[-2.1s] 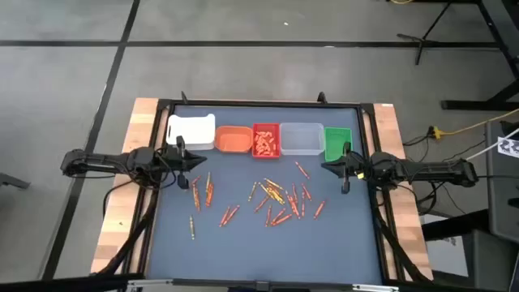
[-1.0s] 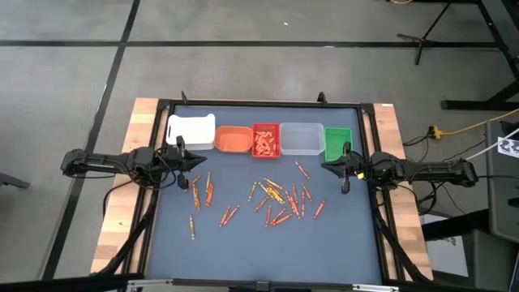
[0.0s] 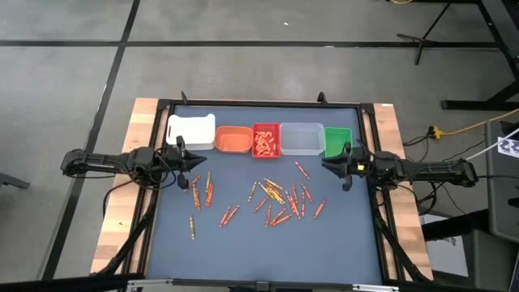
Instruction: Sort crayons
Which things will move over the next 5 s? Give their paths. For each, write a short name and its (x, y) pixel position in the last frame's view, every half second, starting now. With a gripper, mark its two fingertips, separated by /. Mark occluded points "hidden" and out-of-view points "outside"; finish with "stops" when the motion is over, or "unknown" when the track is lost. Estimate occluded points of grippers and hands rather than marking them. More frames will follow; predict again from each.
robot's right gripper: (322, 164)/(322, 160) (328, 160)/(327, 152) (309, 159)/(311, 151) (298, 168)/(301, 160) (299, 171)/(303, 164) (300, 173)/(303, 167) (301, 172)/(302, 170) (302, 171)/(302, 170) (300, 173)/(300, 172) (300, 160)/(301, 159) (306, 146)/(306, 145)

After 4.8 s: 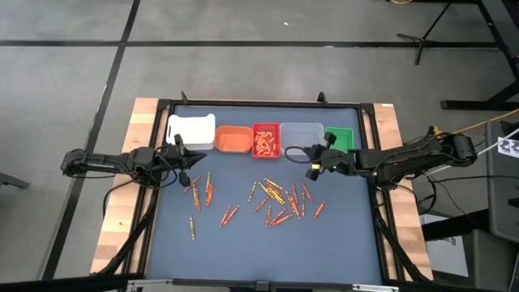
robot's left gripper: (206, 155)/(206, 155) (206, 155)/(206, 155) (206, 155)/(206, 155) (206, 155)/(206, 155) (206, 152)/(206, 153) (202, 143)/(203, 150) (207, 148)/(209, 155) (201, 164)/(204, 169) (199, 171)/(203, 176) (195, 176)/(199, 181) (194, 178)/(197, 182)
robot's right gripper: (304, 149)/(305, 148) (309, 138)/(310, 137) stops

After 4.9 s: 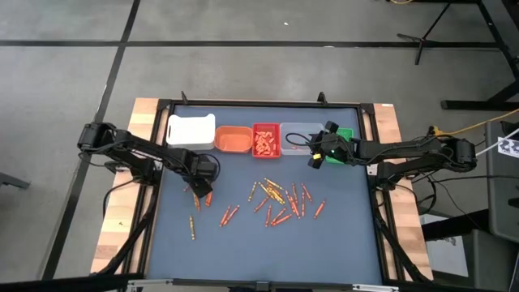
orange crayon: (192, 183) (192, 183) (191, 182) hidden hidden hidden hidden hidden (230, 138) stops
robot's left gripper: (194, 178)/(197, 182) (196, 180)/(196, 180) (203, 177)/(203, 177) (226, 167)/(226, 167) (236, 148)/(236, 148) (232, 136)/(233, 136) (231, 132)/(233, 136) (231, 133)/(234, 138) (228, 161)/(230, 165) (211, 169)/(216, 173) (208, 175)/(213, 178)

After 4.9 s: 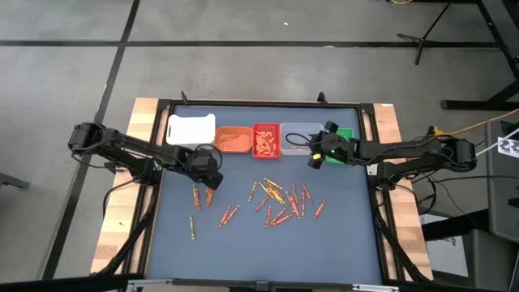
robot's left gripper: (207, 175)/(212, 177) (207, 174)/(212, 176) (209, 175)/(214, 177) (210, 174)/(212, 175) (211, 173)/(211, 173) (219, 163)/(219, 163) (214, 137)/(215, 138) (206, 127)/(207, 127) (198, 123)/(198, 124) stops
robot's right gripper: (306, 142)/(309, 136) (306, 142)/(309, 136) (306, 142)/(309, 136) (306, 142)/(309, 136) (306, 142)/(310, 136) (306, 142)/(309, 136) (305, 145)/(308, 138) (305, 145)/(308, 138) (305, 145)/(308, 138) (304, 147)/(306, 141) (297, 154)/(297, 147)

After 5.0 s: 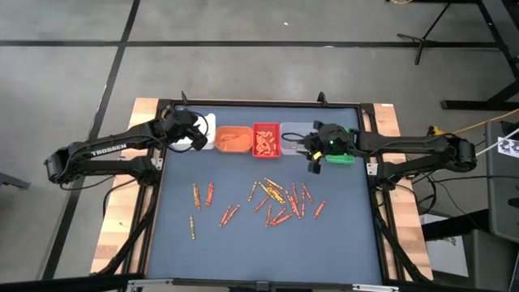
robot's right gripper: (297, 154)/(297, 147) (310, 184)/(308, 178) (320, 205)/(317, 198) (321, 213)/(318, 206) (321, 212)/(318, 205) (321, 210)/(318, 203) (320, 208)/(318, 204) (319, 207)/(319, 206) (323, 198)/(323, 198) (329, 171)/(328, 170) (338, 143)/(338, 142)

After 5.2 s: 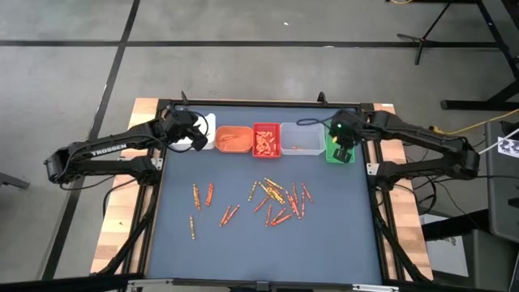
robot's left gripper: (196, 122)/(200, 125) (196, 122)/(200, 125) (196, 122)/(200, 125) (196, 122)/(200, 125) (196, 122)/(200, 125) (197, 122)/(201, 126) (215, 153)/(217, 155) (209, 183)/(210, 186) (190, 187)/(193, 187) (188, 186)/(192, 187) (193, 187)/(196, 187)

